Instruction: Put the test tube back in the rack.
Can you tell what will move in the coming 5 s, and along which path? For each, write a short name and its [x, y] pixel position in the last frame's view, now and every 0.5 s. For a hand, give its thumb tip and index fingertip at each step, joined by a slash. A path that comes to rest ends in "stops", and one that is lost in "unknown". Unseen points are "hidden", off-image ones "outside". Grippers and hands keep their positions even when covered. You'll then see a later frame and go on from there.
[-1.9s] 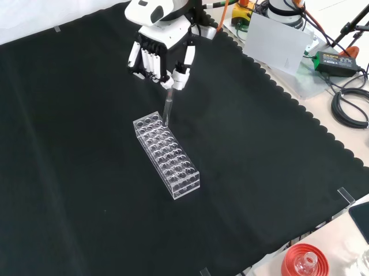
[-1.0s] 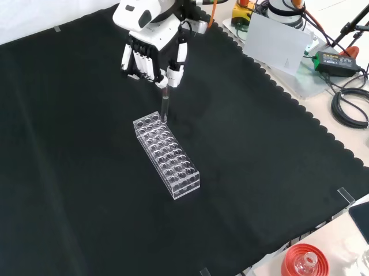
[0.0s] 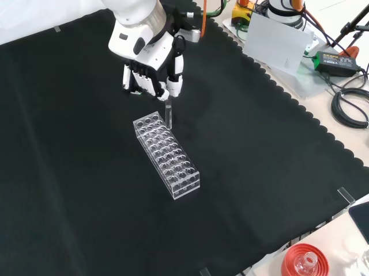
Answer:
clear test tube: [168, 111] [164, 115] [161, 116] [159, 117] [159, 120] [159, 123] [157, 123] [157, 121] [159, 124] [159, 126] [160, 129]
white five-fingered robot hand: [172, 94]/[165, 98] [169, 99]/[161, 103] [166, 100]/[157, 104] [164, 101]/[155, 105] [163, 103]/[154, 108] [163, 106]/[154, 110] [161, 107]/[153, 111] [161, 105]/[152, 109] [162, 107]/[154, 111] [164, 110]/[156, 114] [165, 112]/[158, 117]

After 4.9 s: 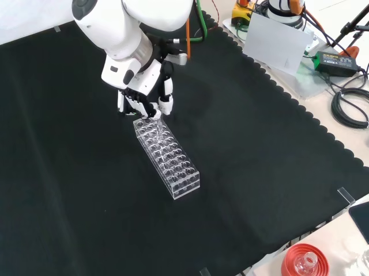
clear test tube: [160, 129] [160, 130] [159, 131] [159, 133] [160, 134] [160, 136] [159, 135] [159, 135] [159, 136] stops
white five-fingered robot hand: [165, 112]/[157, 117] [165, 114]/[158, 118] [164, 115]/[158, 119] [165, 117]/[158, 121] [165, 119]/[158, 123] [165, 121]/[158, 125] [164, 120]/[157, 124] [163, 120]/[156, 124] [163, 121]/[156, 125] [163, 123]/[156, 127] [164, 125]/[157, 129]

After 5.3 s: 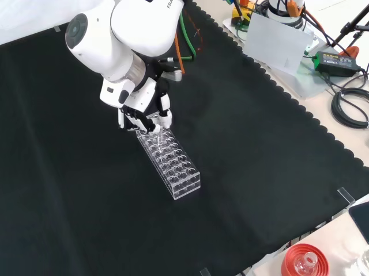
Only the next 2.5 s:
white five-fingered robot hand: [165, 125]/[157, 130] [164, 126]/[156, 132] [163, 128]/[155, 133] [172, 125]/[149, 136] [178, 121]/[145, 137] [177, 113]/[142, 128]

